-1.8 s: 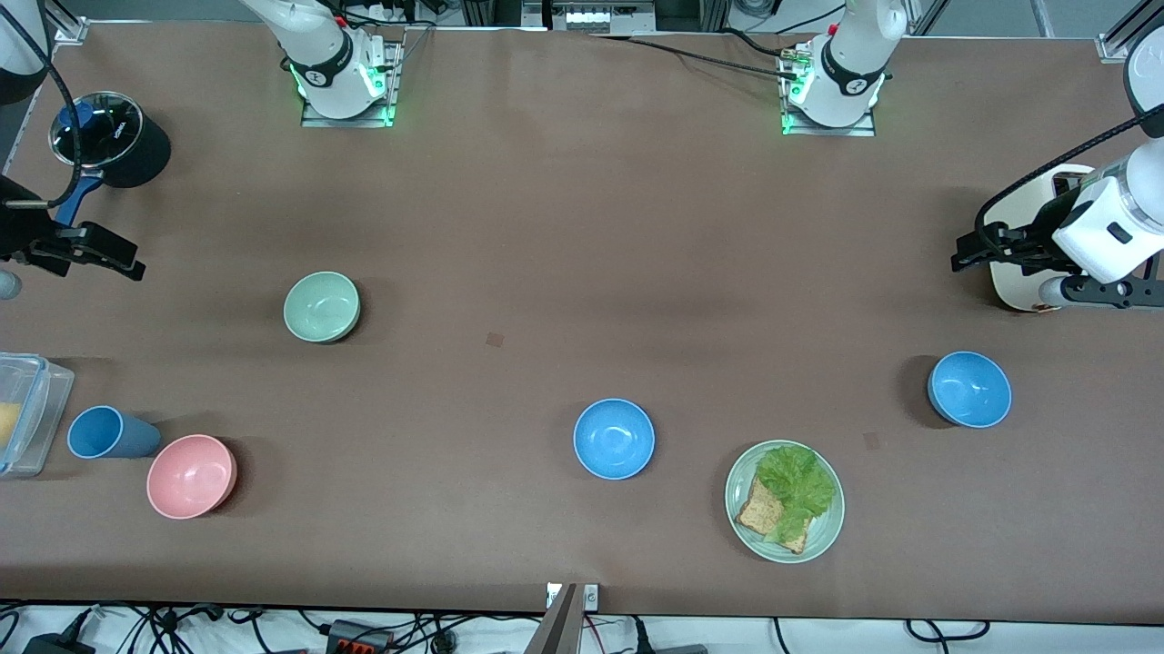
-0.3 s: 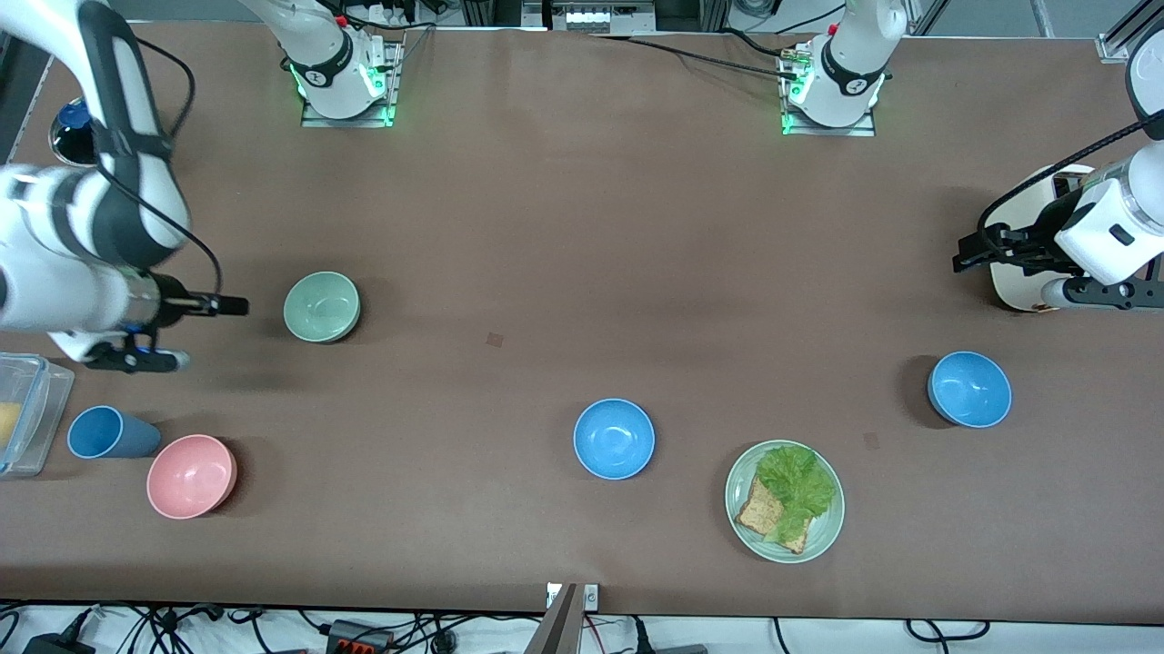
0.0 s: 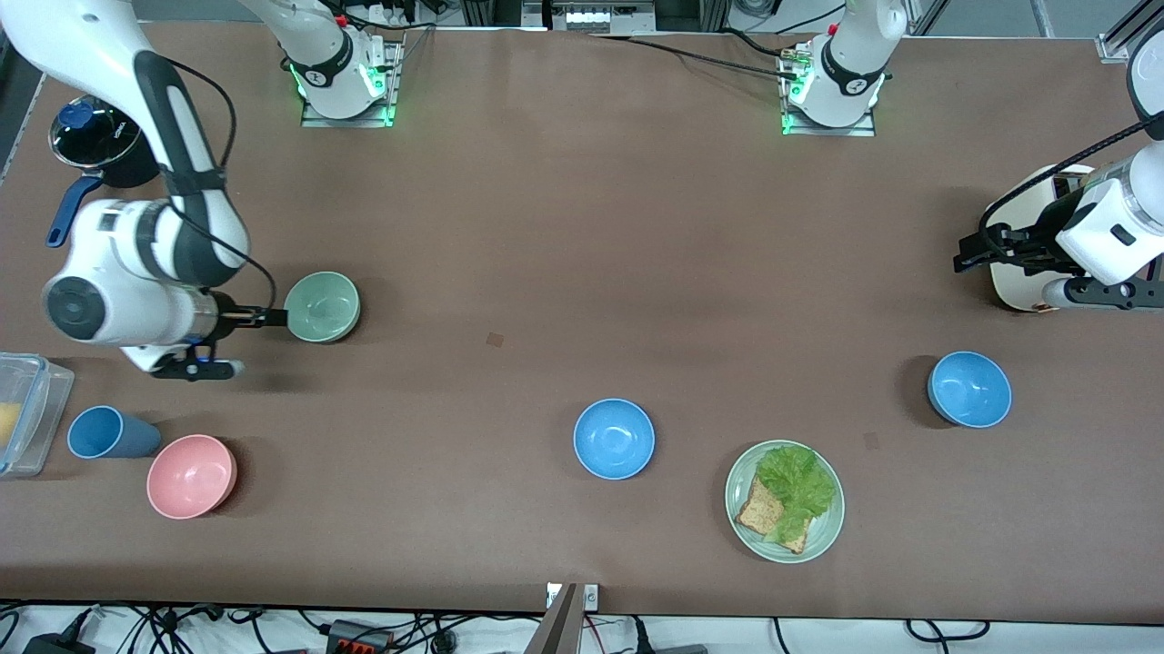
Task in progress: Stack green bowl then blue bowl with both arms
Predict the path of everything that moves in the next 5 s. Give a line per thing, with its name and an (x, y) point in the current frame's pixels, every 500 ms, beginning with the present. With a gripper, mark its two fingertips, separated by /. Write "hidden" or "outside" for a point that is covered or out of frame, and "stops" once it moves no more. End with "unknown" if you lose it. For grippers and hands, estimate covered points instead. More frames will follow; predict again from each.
green bowl: (322, 307) (322, 307) (325, 307) (368, 306) (469, 283) (568, 260) stops
blue bowl: (969, 389) (969, 389) (969, 389) (969, 389) (969, 389) (969, 389) (969, 389) (969, 389) (969, 389) (965, 389) (934, 374)
robot's left gripper: (958, 266)/(1022, 270) (959, 267)/(1023, 270) (959, 266)/(1023, 270) (959, 266)/(1023, 269) (958, 268)/(1022, 271) (953, 293)/(1011, 293) (1001, 370)/(1052, 375) (992, 395)/(1039, 406) (988, 396)/(1024, 406) (999, 400)/(1005, 402) (961, 392)/(963, 393)
robot's right gripper: (232, 318)/(281, 319) (269, 314)/(304, 313) (291, 310)/(297, 310) (323, 310)/(326, 310) (454, 282)/(457, 282) (530, 261)/(533, 260) (536, 260)/(538, 260) (529, 271)/(556, 270) (404, 309)/(462, 315) (271, 350)/(328, 361) (98, 329)/(165, 340)

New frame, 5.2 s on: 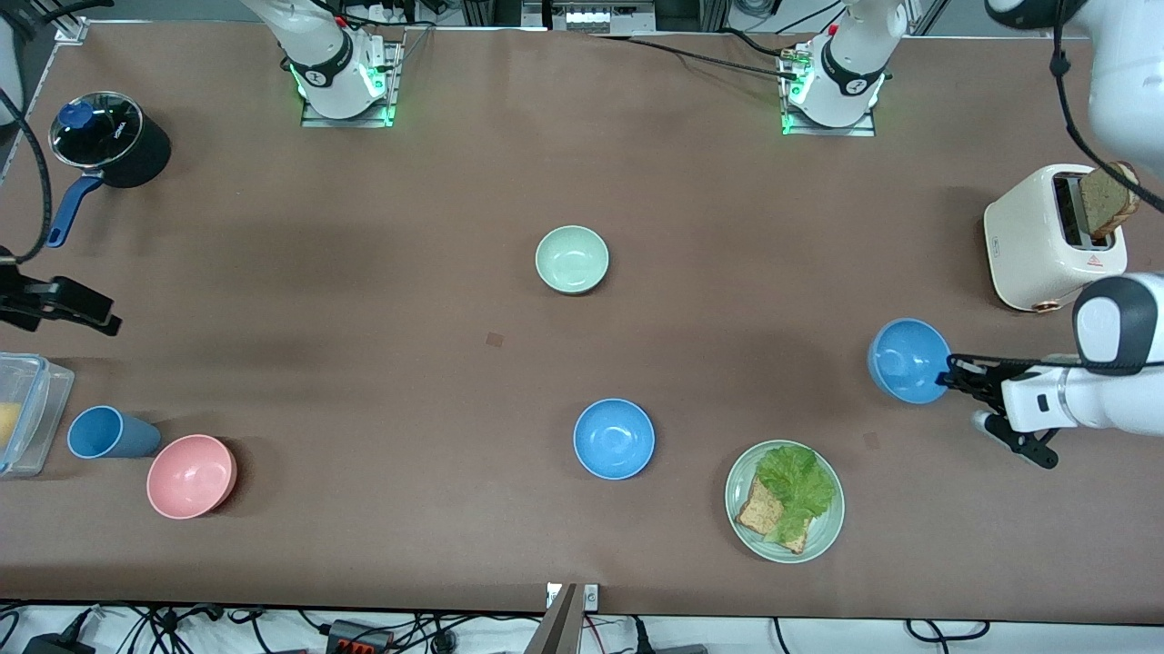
blue bowl: (909, 360) (774, 329) (637, 303) (581, 265) (575, 255) stops
robot's left gripper: (939, 379)/(941, 381) (807, 334)/(809, 334) (666, 296)/(668, 296) (614, 256)/(617, 256) (606, 246)/(609, 246) (604, 249)/(606, 249) (613, 265)/(634, 260) (662, 292)/(695, 284) (785, 327)/(840, 329) (884, 343)/(945, 349) (949, 300)/(1017, 300)
robot's right gripper: (41, 324)/(114, 328) (38, 299)/(112, 302) (53, 284)/(125, 287) (65, 251)/(136, 254) stops

